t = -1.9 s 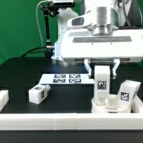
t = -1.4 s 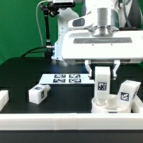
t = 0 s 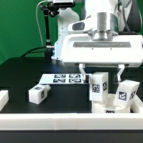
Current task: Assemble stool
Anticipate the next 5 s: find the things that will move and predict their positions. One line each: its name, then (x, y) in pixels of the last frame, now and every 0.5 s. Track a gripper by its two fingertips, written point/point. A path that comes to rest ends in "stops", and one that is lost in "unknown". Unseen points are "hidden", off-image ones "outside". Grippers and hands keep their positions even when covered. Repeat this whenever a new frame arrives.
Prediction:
gripper: (90, 82)/(113, 82) (87, 78)/(114, 79) (84, 72)/(112, 72) (82, 73)/(110, 72) (83, 70)/(110, 69) (83, 72)/(109, 70) (80, 73)/(106, 72) (80, 76)/(106, 75) (85, 79)/(110, 81) (90, 80)/(105, 81) (91, 80)/(104, 81)

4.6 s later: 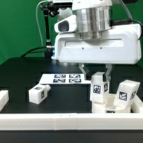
white stool leg: (100, 88) (101, 88) (103, 89) (105, 90) (107, 90) (107, 90) (106, 90) stops
white stool leg: (126, 95) (127, 95) (127, 96) (128, 97) stops
round white stool seat: (111, 106) (112, 106) (113, 107) (115, 107) stops
gripper: (91, 80)/(104, 80) (92, 79)/(104, 81) (95, 79)/(103, 82) (99, 79)/(100, 83) (105, 78)/(101, 83) (107, 78)/(101, 83) (109, 77)/(102, 83) (109, 69)/(104, 77) (102, 70)/(111, 79) (100, 72)/(120, 78) (96, 74)/(122, 76)

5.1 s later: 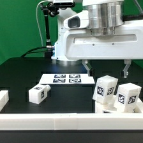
white stool leg: (105, 90) (105, 90) (105, 90) (104, 90) (101, 91) stops
gripper: (94, 76)/(121, 76) (94, 79)/(120, 77) (93, 82)/(116, 78) (91, 83)/(108, 80) (93, 82)/(106, 81) (93, 82)/(107, 82) (98, 81)/(111, 83) (102, 80)/(111, 84) (103, 81)/(107, 84) (107, 81)/(105, 85) (108, 81)/(104, 85)

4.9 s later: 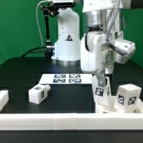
gripper: (108, 81)/(104, 85) (109, 80)/(103, 86) (109, 71)/(106, 78) (104, 73)/(113, 79) (99, 72)/(119, 76) (95, 73)/(121, 75) (92, 75)/(119, 74) (89, 77)/(113, 74) (94, 79)/(111, 75) (94, 84)/(110, 80) (98, 83)/(106, 81)

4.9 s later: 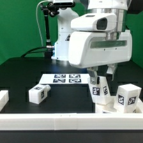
white stool leg: (99, 91) (99, 91) (101, 92) (103, 92) (105, 92) (107, 92) (107, 92) (107, 93) (107, 93) (106, 94) (105, 94)
gripper: (96, 83)/(107, 80) (97, 82)/(107, 81) (95, 82)/(108, 82) (96, 82)/(110, 83) (98, 81)/(110, 84) (101, 81)/(109, 84) (102, 81)/(107, 84) (104, 83)/(102, 85) (108, 83)/(101, 85) (110, 82)/(100, 85) (112, 77)/(105, 80)

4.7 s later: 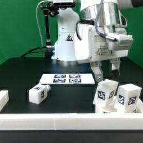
gripper: (114, 77)/(102, 81) (110, 78)/(108, 81) (107, 79)/(124, 81) (106, 79)/(128, 80) (100, 81)/(127, 80) (99, 81)/(125, 80) (94, 81)/(117, 80) (90, 84)/(110, 83) (92, 88)/(112, 87) (97, 88)/(109, 88) (96, 88)/(110, 88)

